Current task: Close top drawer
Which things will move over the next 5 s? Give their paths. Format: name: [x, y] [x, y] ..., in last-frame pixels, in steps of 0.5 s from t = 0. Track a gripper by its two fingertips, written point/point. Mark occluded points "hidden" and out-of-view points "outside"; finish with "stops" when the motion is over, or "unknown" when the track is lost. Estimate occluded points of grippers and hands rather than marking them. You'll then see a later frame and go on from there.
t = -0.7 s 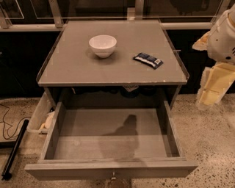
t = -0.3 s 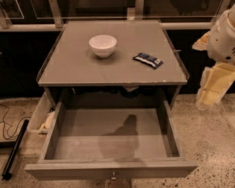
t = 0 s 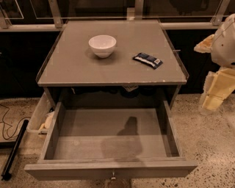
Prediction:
robot gripper with yellow fingers: [195, 49]/[205, 112] [195, 76]/[203, 134] [192, 107]/[196, 140] [188, 131]/[190, 140] [185, 135]/[187, 142] [171, 162]/[171, 166] [161, 181]/[162, 185] [154, 179]/[154, 182] [150, 172]/[150, 176] [150, 171]/[151, 175] [150, 170]/[152, 181]

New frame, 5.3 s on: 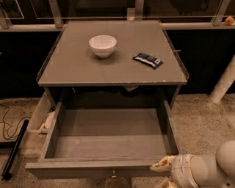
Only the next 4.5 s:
gray top drawer: [112, 133] [112, 121] [112, 116] [112, 113] [112, 108] [112, 104] [112, 101] [112, 98] [112, 97] [112, 93]
robot gripper with yellow fingers: [150, 168]/[154, 187] [151, 150]/[157, 187] [149, 144]/[151, 169] [148, 141]/[148, 148] [149, 134]/[149, 138] [150, 126]/[150, 129] [150, 123]/[150, 126] [150, 122]/[150, 125] [151, 114]/[150, 133] [155, 106]/[154, 144]

